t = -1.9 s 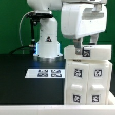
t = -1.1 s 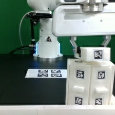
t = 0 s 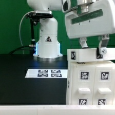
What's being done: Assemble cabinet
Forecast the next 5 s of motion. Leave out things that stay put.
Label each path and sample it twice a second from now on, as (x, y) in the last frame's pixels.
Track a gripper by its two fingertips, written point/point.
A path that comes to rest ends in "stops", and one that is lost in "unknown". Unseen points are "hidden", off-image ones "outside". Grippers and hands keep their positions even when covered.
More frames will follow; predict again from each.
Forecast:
white rectangular cabinet top: (93, 55) (93, 55) (93, 56) (93, 56) (93, 56) (93, 56) (93, 56) (93, 56) (93, 56) (94, 56) (96, 56)
gripper: (86, 54)/(101, 54) (95, 54)/(96, 56) (93, 51)/(99, 54) (91, 41)/(114, 41) (87, 42)/outside (85, 45)/(111, 40) (86, 46)/(106, 41) (94, 59)/(96, 54) (92, 58)/(97, 55) (85, 57)/(103, 57) (83, 56)/(106, 56)

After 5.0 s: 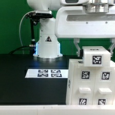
white rectangular cabinet top: (96, 56) (94, 57) (93, 57) stops
gripper: (83, 56)/(106, 56) (83, 57)/(102, 57) (86, 60)/(94, 62) (90, 60)/(95, 63) (89, 50)/(106, 53) (86, 49)/(113, 50) (84, 45)/outside (86, 46)/(110, 42) (91, 48)/(104, 43) (96, 54)/(93, 47) (90, 59)/(91, 52)

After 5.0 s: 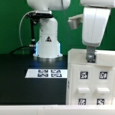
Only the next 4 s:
white rectangular cabinet top: (93, 57) (92, 57) (92, 58) (91, 57) (90, 58) (92, 58) (93, 58) stops
white cabinet body with two doors: (91, 85) (91, 84) (88, 84) (89, 85) (90, 84) (91, 85) stops
gripper: (90, 59)/(91, 52) (86, 58)/(94, 53) (79, 57)/(98, 54) (79, 56)/(101, 55) (84, 55)/(102, 56) (89, 55)/(99, 57) (92, 56)/(98, 58) (92, 49)/(102, 51) (94, 42)/(105, 42)

